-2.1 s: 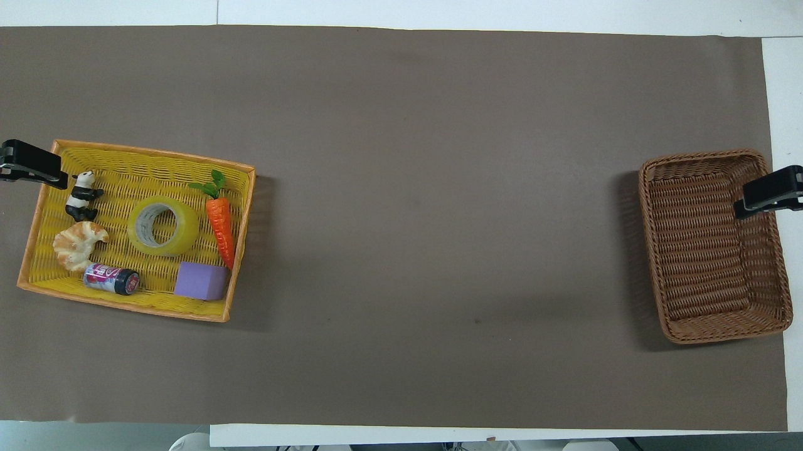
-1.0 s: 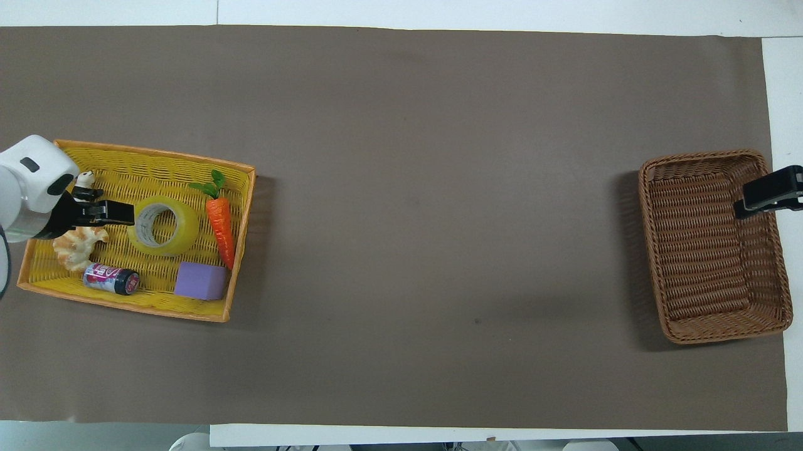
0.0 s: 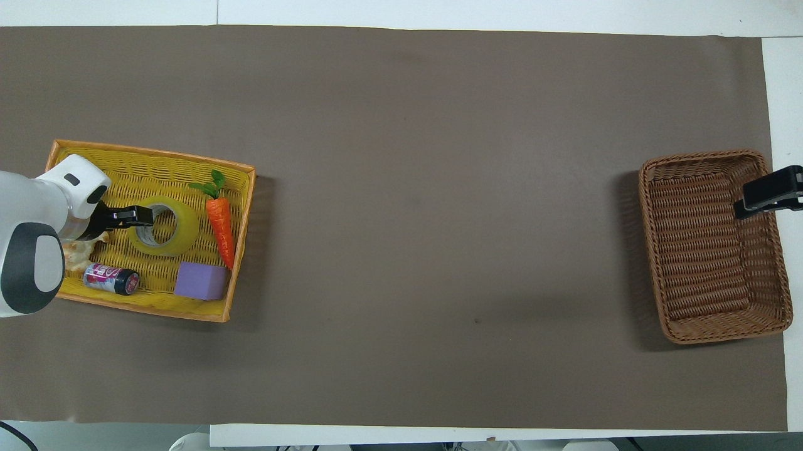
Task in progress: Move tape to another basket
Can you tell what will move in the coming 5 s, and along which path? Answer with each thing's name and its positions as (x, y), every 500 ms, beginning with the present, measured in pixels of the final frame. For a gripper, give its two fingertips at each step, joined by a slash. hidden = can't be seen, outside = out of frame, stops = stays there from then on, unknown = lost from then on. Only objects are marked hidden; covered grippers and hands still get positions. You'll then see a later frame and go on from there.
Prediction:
yellow tape roll: (163, 225) (163, 225) (163, 226) (161, 226) (153, 198) (245, 197) (344, 206) (349, 201) (343, 193) stops
robot's left gripper: (146, 219)/(109, 224) (146, 220)/(112, 224) (153, 230)/(129, 233) (147, 230)/(136, 231) (130, 198)/(119, 200) (236, 202)/(225, 204) (335, 212)/(324, 214) (331, 203)/(320, 206) stops
robot's right gripper: outside/(741, 210) outside/(741, 210) outside/(741, 210) outside/(741, 210) outside/(741, 210) outside/(741, 210) outside/(740, 211) (682, 173)/(645, 173) (514, 153)/(491, 134) (410, 170)/(380, 153) (393, 190)/(360, 175)

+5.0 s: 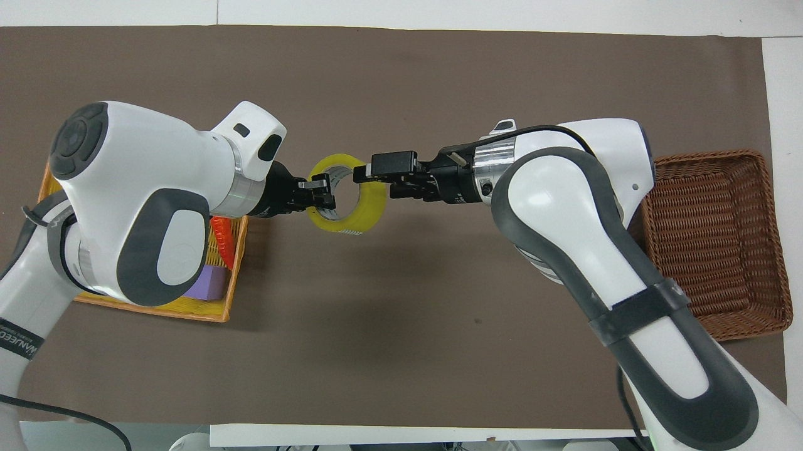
yellow tape roll: (346, 194) (346, 194) (345, 193) (344, 193) (345, 193) (353, 192) (428, 179) (602, 181) (718, 238) (714, 256) (709, 256)
robot's left gripper: (329, 200)/(318, 203) (329, 200)/(318, 203) (328, 200)/(317, 203) (328, 199)/(317, 202) (330, 199)/(317, 203) (329, 162)/(281, 180) (159, 153)/(104, 168) (60, 168)/outside (41, 169)/outside (12, 191)/outside (19, 193)/outside
robot's right gripper: (393, 190)/(360, 175) (390, 194)/(358, 180) (385, 195)/(357, 183) (378, 195)/(356, 186) (377, 196)/(358, 189) (380, 195)/(361, 187) (462, 178)/(448, 169) (633, 178)/(627, 168) (759, 247)/(755, 246) (734, 251)/(730, 253) (731, 251)/(726, 255)

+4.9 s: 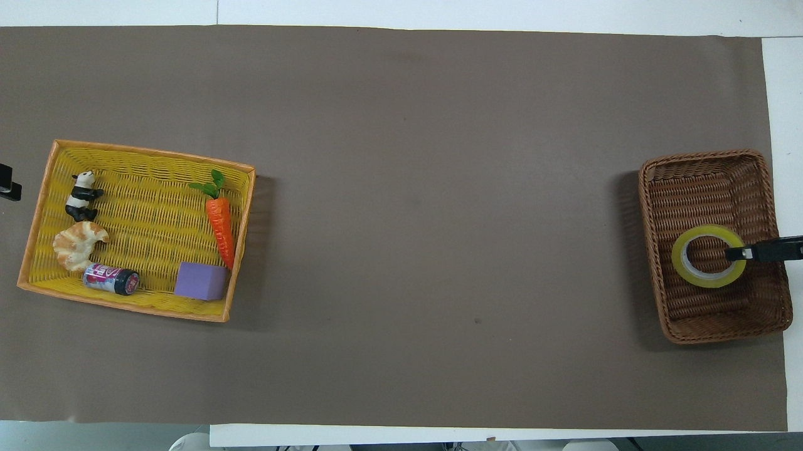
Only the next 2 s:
robot's left gripper: (12, 192)/outside (30, 194)/outside stops
robot's right gripper: (732, 250)/(727, 253) (733, 252)/(727, 256) (775, 223)/(752, 236) (781, 194)/(731, 202) outside/(756, 191)

